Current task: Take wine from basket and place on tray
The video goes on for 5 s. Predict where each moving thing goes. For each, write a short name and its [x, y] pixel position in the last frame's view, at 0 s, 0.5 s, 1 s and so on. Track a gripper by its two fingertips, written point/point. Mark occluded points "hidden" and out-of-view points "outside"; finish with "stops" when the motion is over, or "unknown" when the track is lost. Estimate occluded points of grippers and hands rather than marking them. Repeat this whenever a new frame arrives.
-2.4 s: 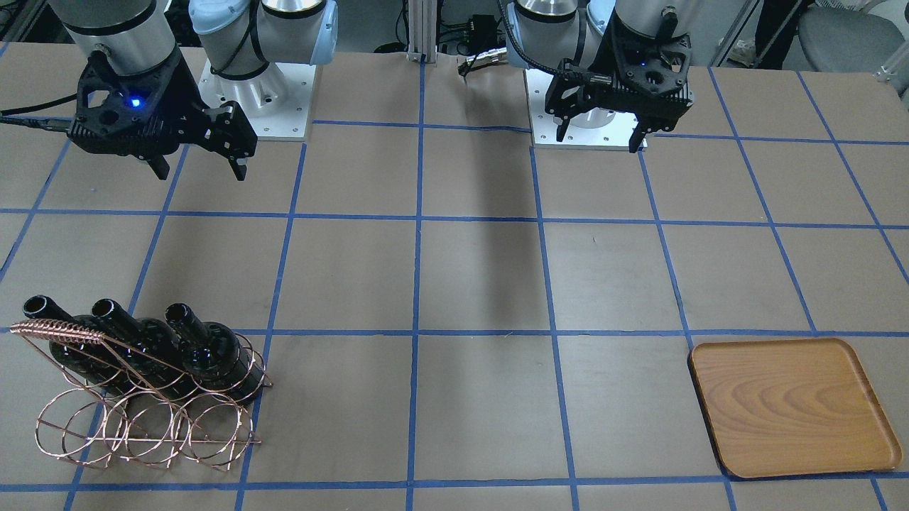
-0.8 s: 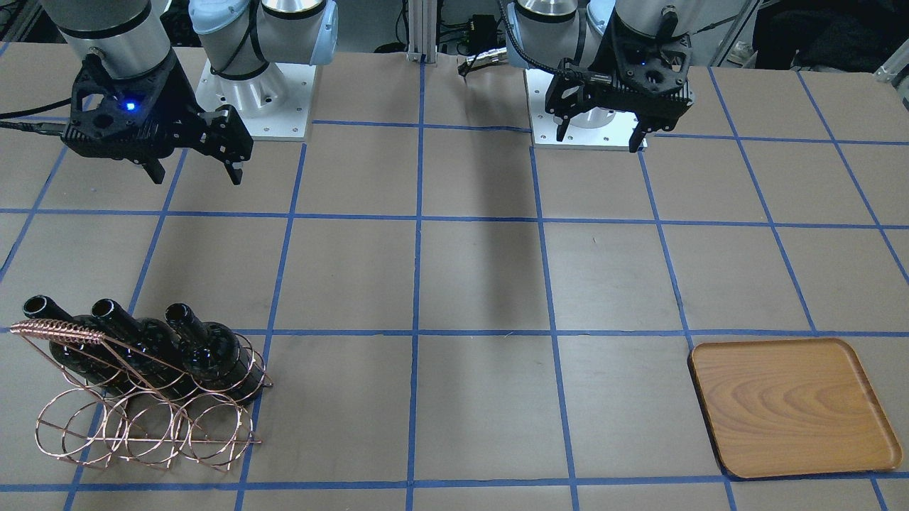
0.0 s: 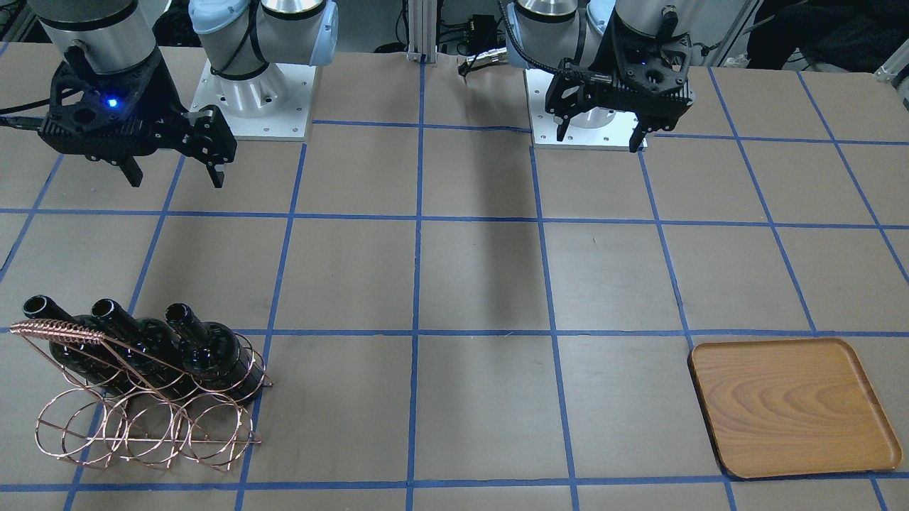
robot's right gripper: [218, 187]/[143, 185] [168, 206]/[86, 212] [147, 266]/[63, 280] [143, 307]/[70, 320] [147, 321]/[75, 327] [159, 324]/[86, 330] [158, 324]/[87, 329] [155, 322]/[95, 325] [155, 322]/[95, 324] [151, 326]/[98, 326] [149, 325]/[104, 326]

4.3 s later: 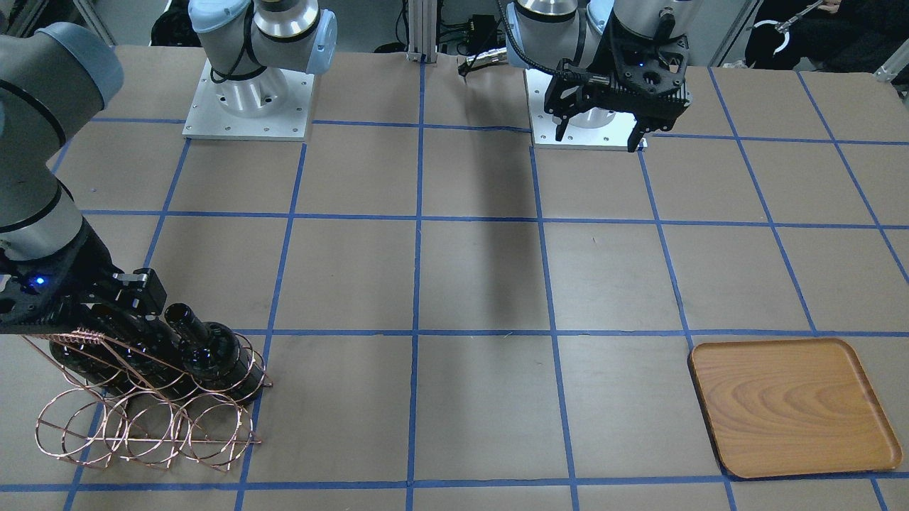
robot's right gripper: [152, 326]/[96, 327] [151, 325]/[102, 326] [146, 324]/[111, 325] [145, 319]/[110, 319] [141, 320]/[108, 320] [142, 320]/[111, 321] [142, 317]/[118, 318] [132, 319]/[106, 321] [116, 310]/[88, 312] [114, 300]/[86, 303] [116, 309]/[88, 312]

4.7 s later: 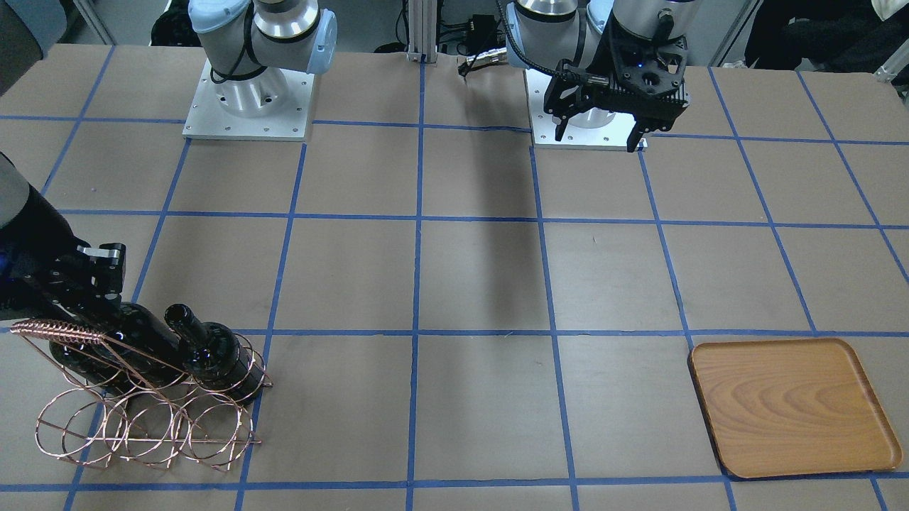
robot's right gripper: [115, 304]/[87, 307] [114, 310]/[86, 314] [108, 297]/[79, 300] [109, 292]/[80, 295] [111, 303]/[82, 307] [109, 296]/[80, 300] [117, 314]/[89, 319] [125, 327]/[98, 331] [130, 329]/[104, 333] [140, 329]/[106, 335] [144, 336]/[93, 344]

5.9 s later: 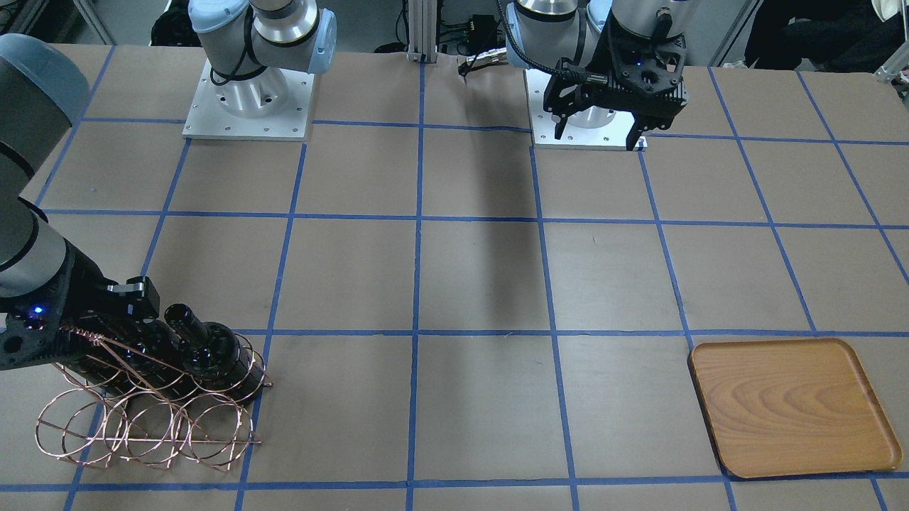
dark wine bottle: [146, 351] [146, 351] [146, 351] [146, 351] [146, 351] [140, 340] [132, 282] [178, 243] [264, 234] [355, 237] [434, 253]
robot's right gripper: [151, 326]/[103, 333] [146, 325]/[107, 331] [145, 324]/[109, 329] [144, 321]/[113, 326] [142, 319]/[117, 323] [128, 316]/[102, 320] [113, 242]/[84, 246] [133, 161]/[104, 164] [260, 159]/[234, 160] [396, 201]/[372, 200] [447, 210]/[426, 207]

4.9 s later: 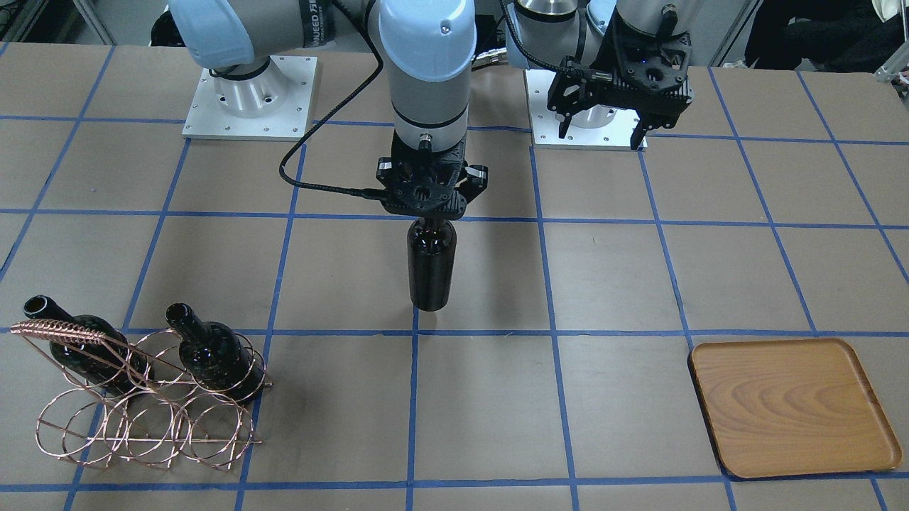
dark wine bottle: [432, 255] [441, 243] [449, 231] [449, 231] [449, 231] [449, 231] [449, 231] [449, 231] [449, 231] [474, 240] [516, 253]
robot's left gripper: [625, 148]/[561, 137] [634, 146]/[570, 136] [642, 145]/[577, 136] [643, 145]/[578, 136] [626, 150]/[562, 144] [548, 168]/[485, 158] [489, 179]/[430, 171] [481, 189]/[424, 183] [478, 193]/[424, 188] [466, 196]/[433, 192] [463, 194]/[443, 191]
robot's right gripper: [442, 212]/[421, 209] [458, 199]/[438, 196] [462, 192]/[442, 190] [465, 189]/[413, 185] [335, 220]/[262, 217] [239, 245]/[163, 234] [230, 235]/[152, 227] [239, 220]/[163, 213] [245, 207]/[170, 205] [244, 215]/[169, 213] [244, 217]/[169, 216]

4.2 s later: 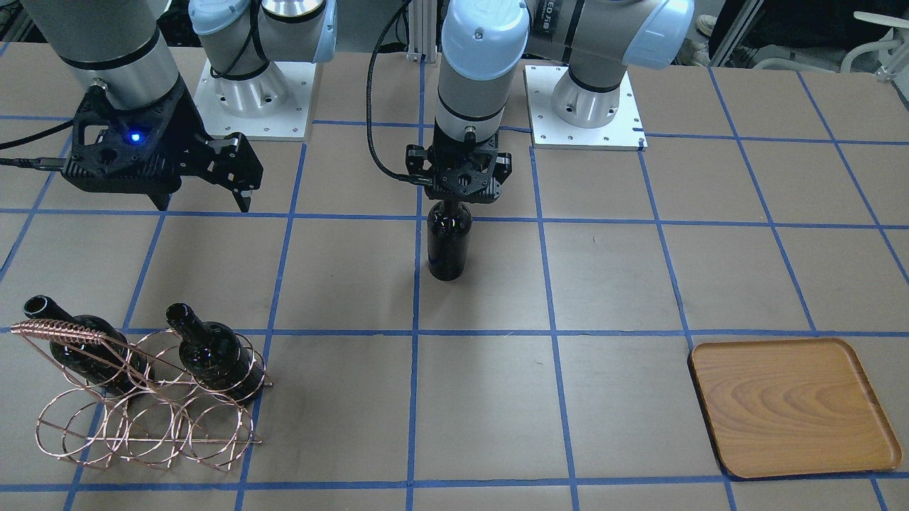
dark wine bottle: [449, 231] [490, 245] [531, 258] [594, 276] [741, 312] [799, 345] [806, 358] [802, 361] stops
robot's left gripper: [472, 195]/[428, 191] [460, 195]/[438, 193] [478, 196]/[457, 193] [613, 234]/[591, 229] [778, 271]/[755, 265] [849, 320]/[825, 313] [844, 331]/[822, 324] [850, 333]/[812, 322] [866, 289]/[803, 271] [748, 212]/[677, 199] [684, 151]/[615, 142]

